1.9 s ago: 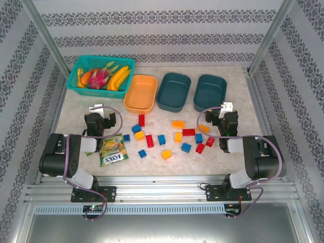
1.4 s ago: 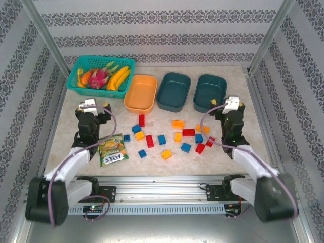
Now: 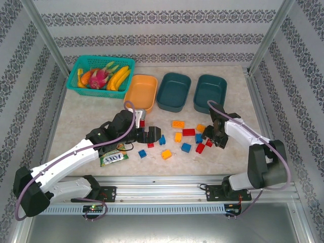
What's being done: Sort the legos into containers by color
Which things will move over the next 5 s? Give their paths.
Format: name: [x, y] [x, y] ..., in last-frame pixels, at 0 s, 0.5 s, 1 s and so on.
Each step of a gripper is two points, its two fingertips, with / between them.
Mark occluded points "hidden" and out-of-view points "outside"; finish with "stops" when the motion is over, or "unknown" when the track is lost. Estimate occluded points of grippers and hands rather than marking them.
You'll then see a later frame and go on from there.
small red lego brick: [210, 142] [208, 141] [209, 127] [209, 99] stops
robot's left gripper: [145, 131]/[160, 133] [147, 129]/[162, 131] [151, 122]/[166, 122] [154, 93]/[169, 88] [155, 93]/[170, 88] [142, 104]/[158, 99] [122, 129]/[138, 124] [127, 125]/[143, 125] [130, 130]/[142, 126] [131, 132]/[141, 129] [131, 131]/[138, 129]
robot's right gripper: [206, 139]/[217, 145] [206, 137]/[212, 141] [208, 123]/[213, 125] [208, 96]/[213, 98] [204, 97]/[212, 100] [201, 82]/[211, 86] [170, 132]/[181, 132] [168, 134]/[178, 135] [168, 133]/[180, 134] stops

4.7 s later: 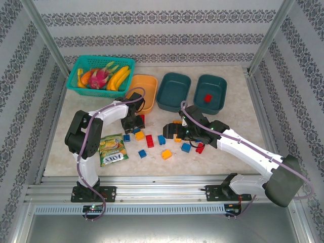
blue lego brick: [136, 130] [134, 126] hidden hidden [140, 99] [140, 99] [140, 99] [140, 99] [140, 99] hidden hidden
long yellow lego brick: hidden hidden [202, 129] [202, 129] [202, 129] [202, 129] [202, 129] [202, 129] [202, 129] [193, 114] [183, 98]
robot's left gripper: [131, 132]/[140, 129] [128, 129]/[135, 127] [137, 98]/[144, 97] [137, 100]/[143, 99] [135, 101]/[146, 100] [130, 81]/[146, 78] [131, 124]/[146, 122] [132, 126]/[146, 124] [133, 122]/[147, 121] [133, 121]/[148, 119] [133, 107]/[147, 102]
robot's right gripper: [166, 132]/[182, 134] [166, 131]/[182, 133] [171, 108]/[185, 114] [179, 104]/[193, 111] [183, 109]/[197, 118] [198, 112]/[212, 122] [203, 126]/[215, 137] [203, 123]/[206, 137] [202, 123]/[201, 133] [202, 127]/[201, 131] [186, 96]/[188, 101]

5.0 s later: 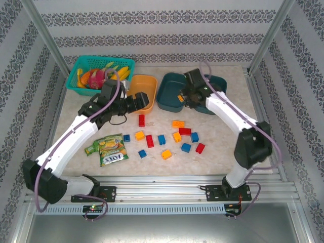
long yellow lego brick: [183, 97] [171, 95] stops
small blue lego brick: [127, 138] [127, 138] [127, 138] [127, 138] [127, 138] [127, 138] [127, 138] [129, 131] [134, 121] [141, 112] [145, 107]
robot's left gripper: [133, 106]/[147, 101] [136, 95]/[149, 88] [133, 98]/[146, 92] [124, 114]/[138, 109] [121, 136]/[132, 132] [122, 140]/[132, 138] [124, 138]/[132, 137] [126, 137]/[132, 136] [134, 102]/[140, 102] [142, 105]/[147, 105] [139, 101]/[149, 100]
robot's right gripper: [184, 95]/[186, 99] [170, 93]/[173, 96] [166, 88]/[174, 95] [167, 79]/[178, 85] [156, 135]/[167, 135] [151, 135]/[162, 134] [151, 135]/[162, 134] [151, 135]/[162, 133] [162, 107]/[173, 108] [167, 101]/[178, 104] [175, 107]/[186, 111]

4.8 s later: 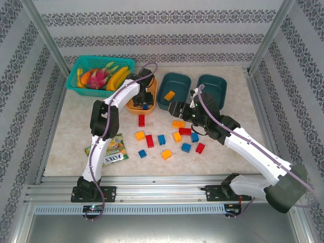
small red lego brick: [200, 148] [200, 148] [200, 148] [200, 148] [200, 148] [202, 127] [203, 101] [201, 102] stops
robot's left gripper: [140, 106]/[149, 105] [133, 89]/[147, 87] [132, 132]/[146, 132] [132, 133]/[146, 132] [133, 133]/[147, 132] [139, 123]/[153, 122] [156, 100]/[170, 97] [152, 103]/[166, 100] [132, 129]/[146, 125] [133, 138]/[146, 132] [136, 138]/[144, 135]
robot's right gripper: [171, 107]/[182, 110] [184, 111]/[196, 114] [195, 126]/[209, 130] [196, 146]/[208, 151] [197, 145]/[205, 149] [204, 130]/[208, 132] [203, 98]/[207, 100] [198, 100]/[206, 104] [189, 93]/[200, 97] [165, 137]/[179, 136] [165, 136]/[178, 135]

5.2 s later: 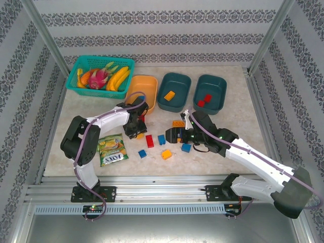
small yellow lego brick: [139, 135] hidden hidden hidden [172, 105] stops
robot's left gripper: [136, 136]/[142, 133] [154, 99]/[161, 98] [166, 97]/[173, 97] [166, 103]/[174, 103] [164, 97]/[176, 98] [142, 84]/[158, 82] [115, 137]/[130, 134] [116, 148]/[129, 143] [115, 148]/[128, 141] [113, 145]/[126, 139] [113, 145]/[126, 139]
robot's right gripper: [166, 135]/[179, 134] [185, 113]/[198, 118] [193, 109]/[205, 115] [198, 115]/[210, 122] [199, 119]/[211, 126] [193, 117]/[207, 121] [168, 131]/[183, 131] [165, 139]/[181, 139] [164, 141]/[178, 139] [158, 155]/[173, 149] [161, 157]/[170, 153]

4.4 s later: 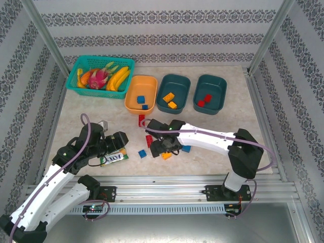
small yellow lego brick: [167, 154] hidden hidden hidden [174, 95] [176, 101] stops
robot's left gripper: [114, 145]/[127, 139] [113, 145]/[126, 139] [117, 142]/[130, 136] [133, 110]/[146, 102] [135, 105]/[148, 98] [134, 107]/[147, 101] [132, 138]/[144, 133] [135, 155]/[146, 151] [137, 156]/[146, 153] [138, 151]/[143, 149] [132, 103]/[137, 101]
robot's right gripper: [157, 152]/[172, 147] [160, 158]/[172, 153] [162, 138]/[170, 136] [171, 91]/[178, 92] [175, 96]/[181, 97] [171, 97]/[181, 100] [156, 102]/[169, 102] [160, 146]/[171, 141] [162, 145]/[173, 139] [162, 144]/[173, 139] [154, 118]/[167, 118]

